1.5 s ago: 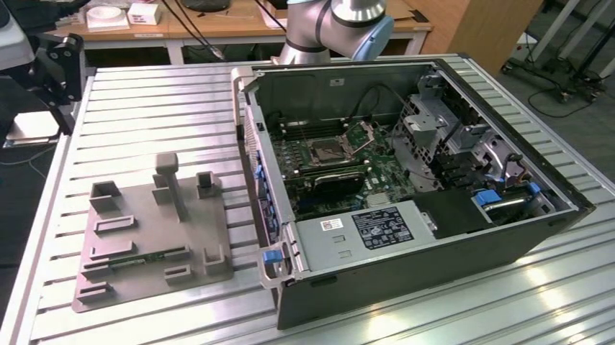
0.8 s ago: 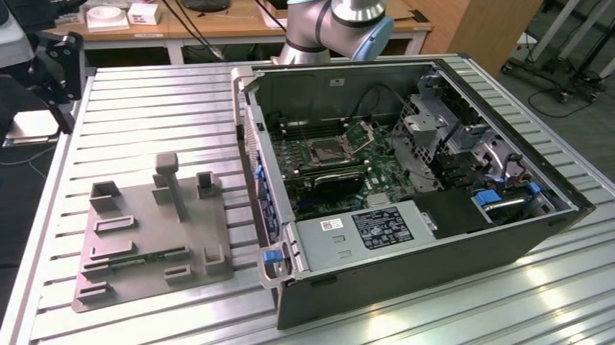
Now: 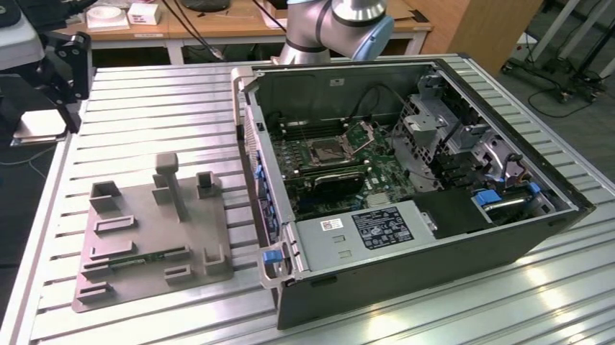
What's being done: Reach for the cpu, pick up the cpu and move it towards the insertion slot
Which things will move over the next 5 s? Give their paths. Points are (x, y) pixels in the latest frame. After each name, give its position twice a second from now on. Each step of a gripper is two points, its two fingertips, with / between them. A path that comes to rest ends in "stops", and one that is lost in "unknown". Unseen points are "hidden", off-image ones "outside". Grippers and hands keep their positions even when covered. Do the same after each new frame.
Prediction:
square silver CPU: (41, 127) (49, 126) (56, 125) (64, 125) (71, 124) (76, 123) (80, 123) (84, 122) (87, 122) stops
gripper: (118, 176)/(75, 180) (126, 175)/(83, 179) (134, 174)/(92, 178) (140, 173)/(98, 177) (144, 172)/(102, 177) (148, 172)/(106, 176) (151, 172)/(110, 176) (154, 171)/(113, 175) (157, 171)/(115, 175) stops

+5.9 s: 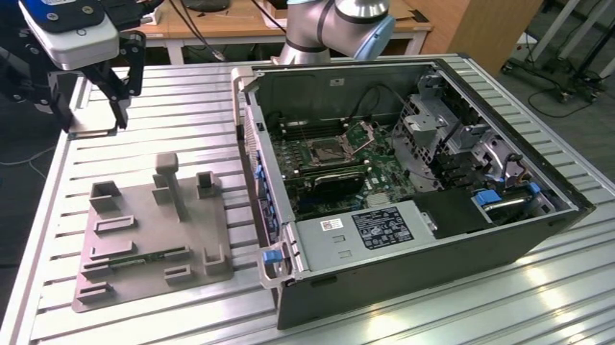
square silver CPU: (92, 122) (94, 122) (96, 122) (98, 122) (100, 121) (102, 121) (104, 121) (106, 121) (108, 121) (111, 121) (115, 121)
gripper: (161, 170)/(120, 175) (162, 170)/(121, 174) (163, 170)/(123, 174) (165, 170)/(125, 174) (167, 170)/(127, 174) (169, 169)/(128, 174) (171, 169)/(131, 173) (172, 169)/(132, 173) (175, 169)/(135, 173) (177, 168)/(137, 173) (180, 168)/(140, 172)

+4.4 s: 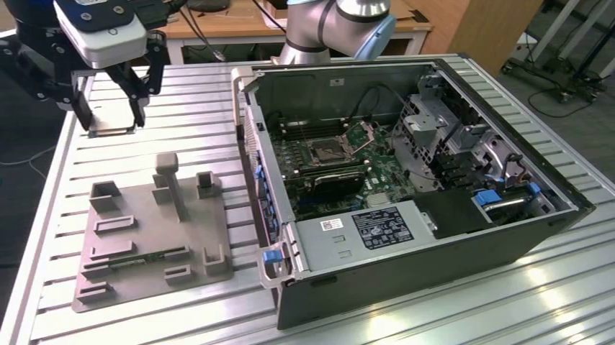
square silver CPU: (111, 121) (114, 121) (120, 120) (129, 120) (134, 119) (139, 119) (143, 119) (147, 121) (155, 123) (163, 124) (173, 124)
gripper: (177, 168)/(137, 173) (179, 168)/(140, 172) (182, 168)/(143, 172) (191, 167)/(152, 171) (196, 166)/(158, 170) (200, 166)/(161, 170) (203, 166)/(165, 170) (206, 168)/(168, 172) (210, 171)/(172, 175) (218, 170)/(182, 174) (226, 169)/(190, 173)

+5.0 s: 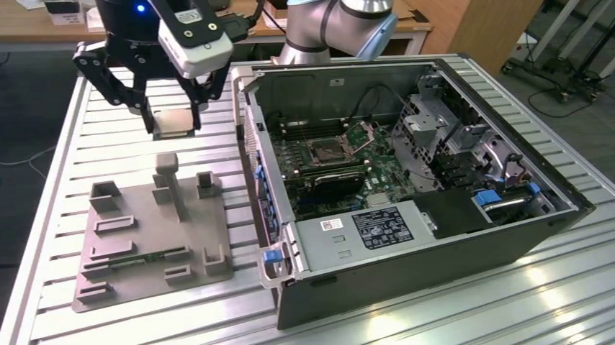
square silver CPU: (173, 124) (180, 123) (186, 123) (192, 123) (198, 122) (204, 122) (209, 122) (215, 121) (220, 121) (224, 121) (229, 121)
gripper: (226, 169)/(190, 173) (233, 169)/(198, 172) (239, 168)/(203, 172) (244, 168)/(209, 172) (249, 167)/(214, 171) (253, 167)/(219, 171) (258, 167)/(223, 170) (262, 166)/(228, 170) (266, 166)/(233, 169) (270, 165)/(237, 169) (275, 165)/(242, 168)

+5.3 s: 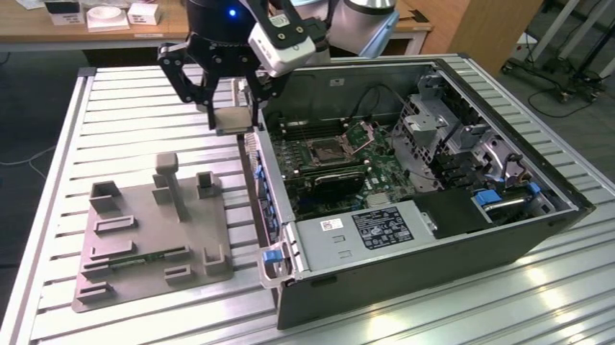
square silver CPU: (234, 121) (238, 120) (243, 119) (249, 119) (255, 119) (262, 119) (266, 118) (270, 118) (275, 118) (280, 118) (286, 118)
gripper: (278, 165)/(245, 168) (282, 164)/(249, 168) (287, 164)/(254, 167) (292, 163)/(260, 167) (296, 163)/(265, 166) (303, 163)/(271, 166) (306, 162)/(275, 166) (310, 162)/(279, 165) (314, 162)/(283, 165) (318, 161)/(288, 165) (324, 161)/(294, 164)

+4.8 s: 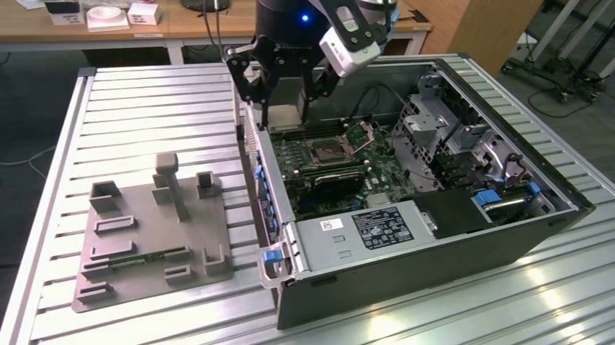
square silver CPU: (283, 118) (291, 118) (298, 118) (304, 117) (310, 116) (316, 114) (321, 112) (327, 110) stops
gripper: (321, 161)/(291, 164) (327, 161)/(297, 164) (333, 160)/(303, 163) (339, 160)/(309, 163) (344, 158)/(315, 161) (349, 156)/(321, 159) (354, 154)/(326, 156) (358, 152)/(330, 154) stops

